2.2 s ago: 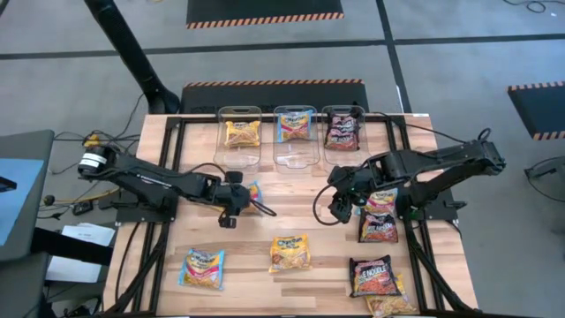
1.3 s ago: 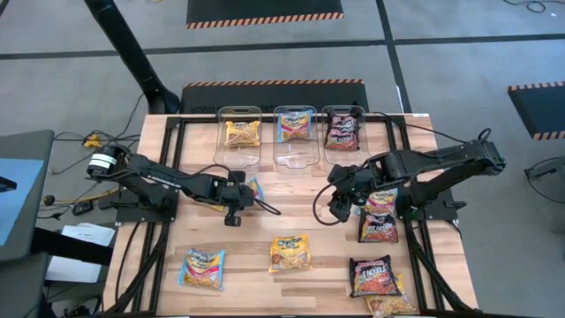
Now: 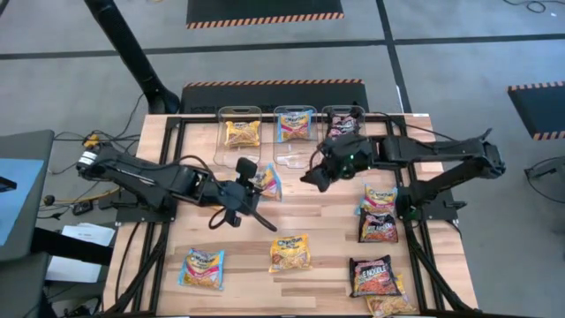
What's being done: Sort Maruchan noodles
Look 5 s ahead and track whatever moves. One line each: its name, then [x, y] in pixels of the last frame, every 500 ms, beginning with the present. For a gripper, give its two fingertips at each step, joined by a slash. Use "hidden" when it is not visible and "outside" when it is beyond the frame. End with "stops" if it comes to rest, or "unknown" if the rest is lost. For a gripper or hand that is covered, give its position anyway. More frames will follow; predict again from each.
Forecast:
blue Maruchan noodle packet: [263, 184] [270, 181] [277, 177] [282, 172] [281, 173] [280, 176] [280, 178] [280, 175] [284, 153] [292, 126] [292, 124]
robot's left gripper: [263, 191]/[263, 191] [267, 187]/[267, 187] [276, 183]/[276, 183] [279, 175]/[279, 175] [280, 174]/[280, 174] [280, 173]/[280, 174] [280, 176]/[279, 183] [271, 168]/[271, 179] [251, 143]/[254, 154] [242, 124]/[246, 135] [237, 108]/[242, 117]
robot's right gripper: [300, 180]/[305, 174] [294, 163]/[299, 160] [293, 164]/[298, 161] [291, 164]/[294, 161] [282, 173]/[285, 171] [283, 174]/[283, 173] [283, 174]/[283, 173] [285, 173]/[285, 173] [288, 147]/[288, 147] [302, 115]/[302, 114] [296, 121]/[296, 121]

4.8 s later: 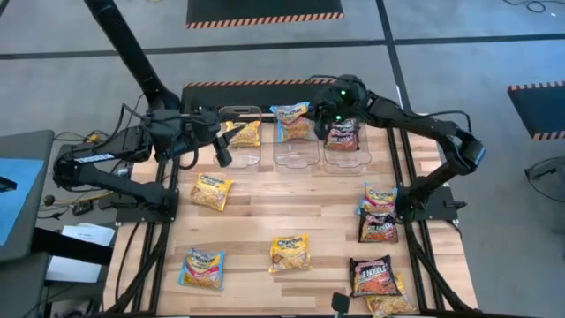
blue Maruchan noodle packet: [293, 122] [290, 128] [290, 129] [290, 133] [291, 135] stops
robot's left gripper: [239, 114]/[244, 124] [234, 102]/[240, 111] [234, 101]/[240, 110] [233, 102]/[238, 111] [232, 104]/[238, 113] [232, 104]/[238, 113] [232, 103]/[237, 112] [229, 102]/[235, 110] [223, 103]/[229, 112] [215, 95]/[221, 104] [216, 90]/[221, 99]
robot's right gripper: [300, 115]/[300, 114] [295, 125]/[295, 125] [293, 124]/[293, 123] [293, 129]/[294, 128] [297, 132]/[301, 127] [298, 135]/[305, 128] [298, 128]/[304, 121] [293, 125]/[299, 116] [291, 139]/[296, 131] [293, 187]/[295, 180] [295, 216]/[297, 205]

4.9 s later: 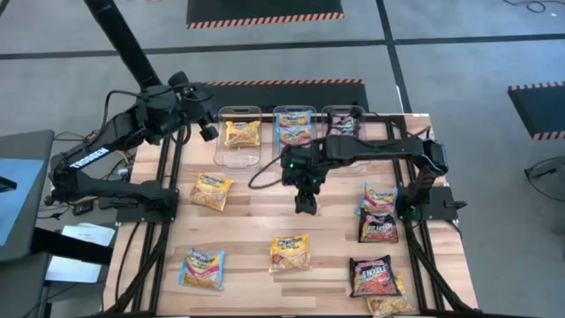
yellow Maruchan noodle packet: [290, 253] [290, 253] [290, 253] [290, 253] [289, 252] [288, 250] [287, 249] [278, 238] [261, 200] [249, 152] [242, 104]
robot's left gripper: [215, 91]/[221, 100] [213, 89]/[218, 98] [211, 94]/[217, 103] [213, 97]/[218, 106] [213, 99]/[217, 108] [213, 99]/[217, 108] [212, 99]/[217, 108] [212, 100]/[217, 109] [210, 101]/[214, 110] [207, 99]/[213, 107] [207, 86]/[214, 93]
robot's right gripper: [295, 213]/[297, 203] [296, 228]/[295, 217] [293, 240]/[292, 228] [296, 246]/[296, 234] [293, 246]/[294, 234] [295, 249]/[296, 237] [293, 242]/[293, 241] [285, 236]/[285, 235] [270, 199]/[270, 199] [259, 146]/[259, 146] [256, 99]/[256, 99]

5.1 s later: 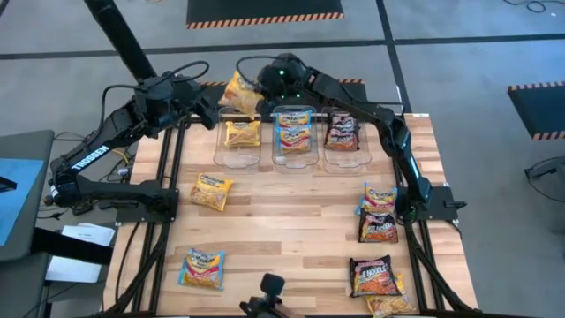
yellow Maruchan noodle packet: [241, 95] [239, 102] [237, 123] [239, 128] [241, 133] [243, 137] stops
robot's left gripper: [207, 85]/[215, 91] [208, 85]/[215, 92] [209, 89]/[216, 97] [210, 90]/[216, 98] [210, 91]/[216, 98] [210, 91]/[216, 98] [210, 91]/[216, 98] [209, 91]/[216, 98] [210, 91]/[216, 98] [207, 100]/[213, 107] [212, 120]/[217, 127]
robot's right gripper: [254, 91]/[254, 91] [250, 99]/[250, 99] [246, 118]/[246, 118] [247, 123]/[247, 123] [250, 129]/[250, 129] [250, 132]/[250, 132] [250, 137]/[250, 132] [245, 129]/[246, 122] [240, 151]/[240, 146] [245, 148]/[246, 143] [254, 140]/[255, 134]

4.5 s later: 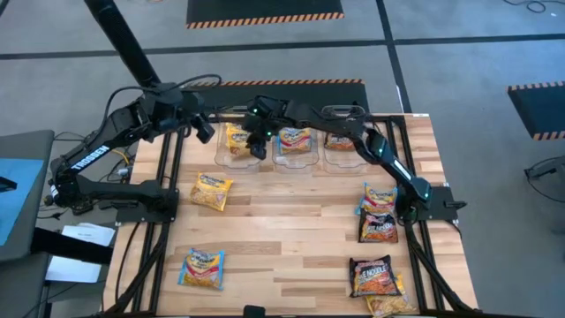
black spicy noodle packet: [373, 276] [373, 276] [373, 276] [373, 276] [373, 276] [373, 276] [373, 276] [372, 275] [362, 271] [343, 263] [319, 228]
robot's left gripper: [206, 102]/[212, 109] [213, 121]/[217, 128] [215, 135]/[218, 142] [217, 142]/[219, 150] stops
robot's right gripper: [246, 148]/[247, 142] [256, 140]/[256, 134] [285, 171]/[287, 161] [302, 218]/[305, 207] [336, 269]/[339, 256] [366, 302]/[367, 288] [375, 294]/[377, 281] [370, 288]/[372, 280] [366, 284]/[366, 284] [348, 271]/[348, 271] [320, 234]/[320, 234]

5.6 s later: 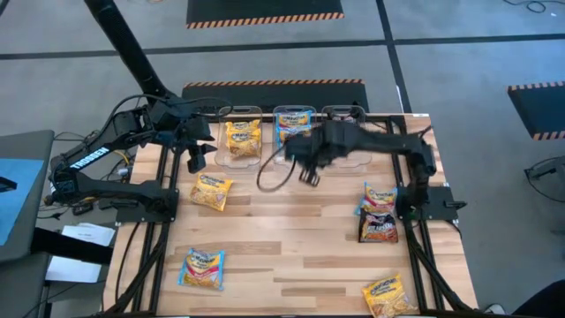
black spicy noodle packet: [322, 153] [336, 120] [342, 129] [343, 139] [342, 146] [344, 146] [345, 146] stops
robot's left gripper: [215, 139]/[217, 148] [214, 131]/[217, 139] [214, 122]/[218, 130] [214, 120]/[218, 129] [213, 119]/[217, 127] [213, 119]/[217, 127] [212, 118]/[217, 126] [212, 118]/[217, 126] [212, 118]/[217, 126] [211, 117]/[216, 125] [212, 123]/[217, 131]
robot's right gripper: [315, 159]/[315, 159] [335, 115]/[335, 115] [351, 123]/[351, 122] [351, 134]/[351, 134] [343, 146]/[343, 146] [347, 150]/[347, 150] [346, 150]/[348, 145] [350, 155]/[354, 146] [346, 153]/[350, 145] [348, 154]/[353, 146] [341, 149]/[346, 141]

